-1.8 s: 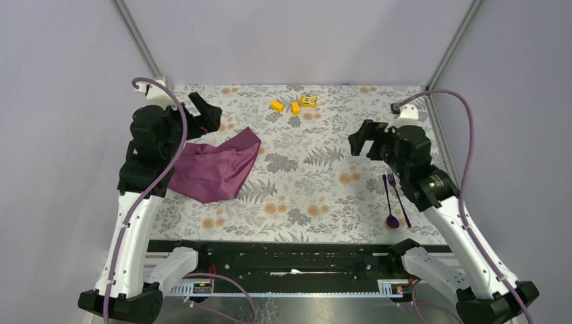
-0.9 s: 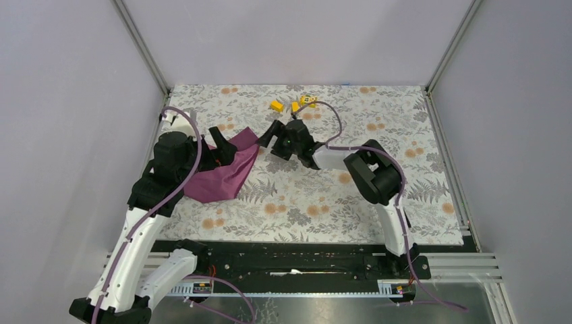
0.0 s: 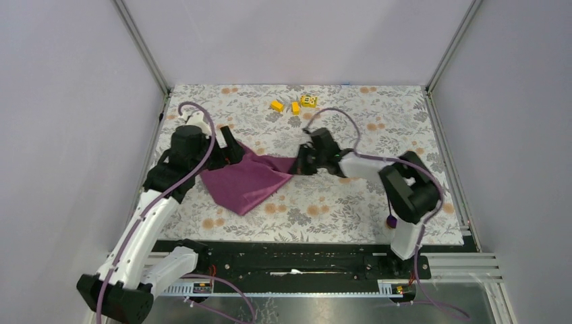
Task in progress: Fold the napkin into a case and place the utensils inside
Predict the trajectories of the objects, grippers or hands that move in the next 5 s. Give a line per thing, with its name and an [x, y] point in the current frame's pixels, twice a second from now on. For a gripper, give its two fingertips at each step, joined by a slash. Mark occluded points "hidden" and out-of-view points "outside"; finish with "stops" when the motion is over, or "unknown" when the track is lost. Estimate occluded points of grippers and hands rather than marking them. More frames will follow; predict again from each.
purple napkin: [245, 177] [284, 184] [284, 185] [285, 186] [288, 183] [284, 185] [276, 193] [277, 191] [279, 189] [285, 182] [291, 170]
robot's left gripper: [220, 156]/[244, 150] [237, 172]/[258, 163] [221, 167]/[243, 157] [220, 175]/[242, 166] [232, 182]/[253, 172] [215, 170]/[234, 157] [215, 179]/[234, 165] [247, 196]/[265, 185] [263, 197]/[280, 188] [269, 190]/[286, 181] [265, 171]/[283, 161]
robot's right gripper: [290, 172]/[290, 172] [327, 168]/[343, 168] [262, 154]/[274, 150] [264, 162]/[269, 161] [276, 159]/[276, 159] [261, 159]/[261, 159] [267, 176]/[284, 172] [320, 153]/[342, 161] [314, 150]/[330, 161] [326, 163]/[328, 164] [331, 150]/[345, 157]

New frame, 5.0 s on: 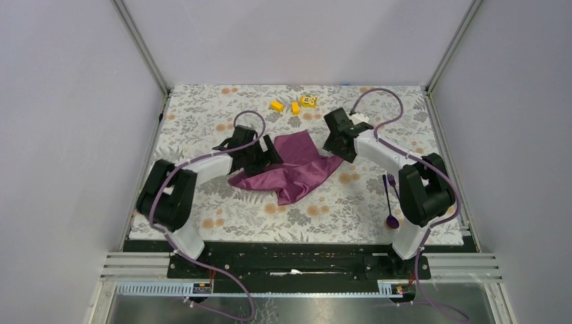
purple napkin: [291, 170] [291, 170] [291, 170] [291, 170] [291, 170] [291, 170] [281, 155] [279, 103] [279, 135] [278, 171] [278, 175]
robot's left gripper: [264, 171]/[283, 161] [229, 191]/[244, 175] [236, 191]/[242, 176] [236, 190]/[238, 180] [238, 190]/[239, 187] [238, 189]/[238, 189] [229, 164]/[229, 164] [203, 51]/[203, 51] [215, 162]/[215, 162] [212, 199]/[212, 199] [196, 210]/[204, 193]
robot's right gripper: [331, 150]/[345, 157] [333, 150]/[353, 162] [328, 152]/[343, 166] [328, 156]/[343, 169] [328, 152]/[345, 166] [330, 154]/[343, 164] [335, 146]/[335, 146] [338, 42]/[338, 42] [320, 164]/[320, 164] [323, 207]/[323, 207] [316, 218]/[329, 219]

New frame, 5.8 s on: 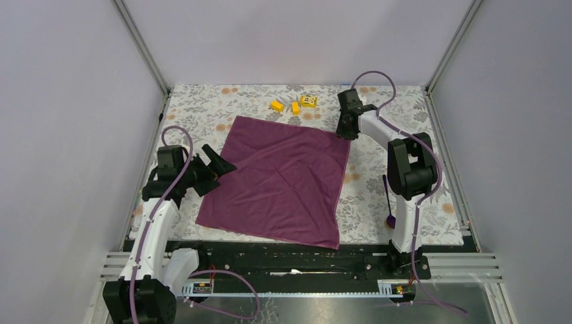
purple napkin: [279, 181] [279, 180] [283, 177] [292, 174] stops
robot's left gripper: [220, 182]/[235, 167] [218, 177]/[234, 163] [221, 172]/[236, 157] [233, 165]/[246, 149] [247, 129]/[260, 114] [251, 123]/[262, 108] [244, 118]/[254, 103] [244, 130]/[257, 113] [229, 154]/[247, 141] [218, 168]/[238, 155] [213, 199]/[229, 181]
robot's right gripper: [341, 137]/[345, 138] [345, 137]/[349, 138] [347, 124]/[354, 126] [336, 115]/[353, 118] [328, 133]/[349, 139] [331, 173]/[352, 179] [328, 202]/[349, 207] [339, 211]/[360, 219] [353, 206]/[376, 218] [352, 219]/[366, 232] [355, 220]/[361, 227]

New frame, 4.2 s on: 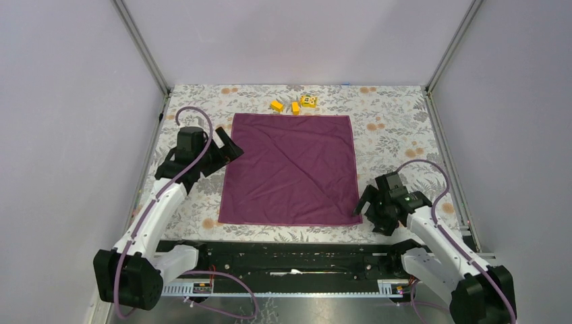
purple napkin: [291, 171] [291, 171] [291, 171] [291, 171] [291, 171] [291, 171] [291, 171] [291, 170] [278, 161] [259, 148] [271, 158]
robot's left gripper: [222, 163]/[242, 151] [218, 181]/[236, 166] [207, 208]/[224, 189] [213, 224]/[225, 210] [216, 226]/[225, 215] [221, 223]/[225, 217] [219, 226]/[225, 216] [220, 217]/[220, 217] [217, 184]/[217, 184] [175, 118]/[175, 118] [167, 80]/[167, 80]
robot's right gripper: [352, 216]/[372, 229] [353, 219]/[364, 230] [357, 221]/[360, 224] [358, 223]/[358, 223] [358, 223]/[358, 223] [358, 222]/[358, 222] [359, 223]/[359, 223] [360, 223]/[360, 223] [354, 197]/[354, 197] [366, 137]/[366, 137] [392, 98]/[392, 98]

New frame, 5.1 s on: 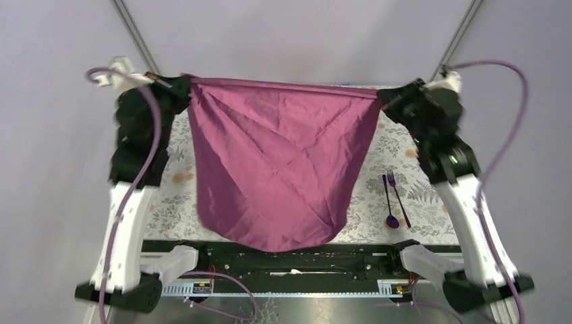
purple napkin: [277, 162] [286, 168] [288, 165] [278, 137] [272, 137] [273, 156] [283, 173] [296, 158] [298, 165] [298, 170] [298, 172]
robot's left gripper: [186, 77]/[186, 77] [223, 112]/[223, 112] [229, 118]/[229, 118] [211, 86]/[211, 86] [114, 69]/[114, 69] [159, 63]/[159, 63] [224, 113]/[224, 113] [226, 128]/[226, 128] [235, 170]/[235, 170] [240, 192]/[240, 192] [235, 197]/[235, 197]
robot's right gripper: [380, 91]/[380, 91] [354, 117]/[354, 117] [347, 123]/[347, 123] [357, 101]/[357, 101] [398, 98]/[398, 98] [395, 82]/[395, 82] [356, 121]/[356, 121] [351, 122]/[351, 122] [360, 146]/[360, 146] [364, 168]/[364, 168] [366, 177]/[366, 177]

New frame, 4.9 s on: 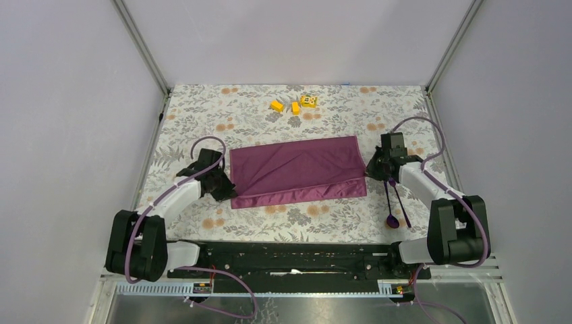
purple napkin: [298, 172] [297, 175] [296, 177] [295, 180] stops
robot's left gripper: [235, 194]/[235, 194] [234, 202]/[234, 202] [232, 204]/[232, 204] [232, 210]/[232, 210] [232, 212]/[232, 212] [231, 212]/[231, 212] [231, 213]/[231, 213] [231, 213]/[231, 213] [224, 214]/[234, 205] [232, 214]/[245, 203] [230, 199]/[247, 182]
robot's right gripper: [366, 174]/[366, 174] [364, 182]/[364, 182] [365, 182]/[365, 182] [364, 188]/[364, 188] [363, 194]/[363, 194] [364, 194]/[364, 194] [364, 193]/[364, 193] [363, 194]/[364, 195] [357, 187]/[373, 196] [343, 185]/[359, 195] [342, 170]/[360, 180]

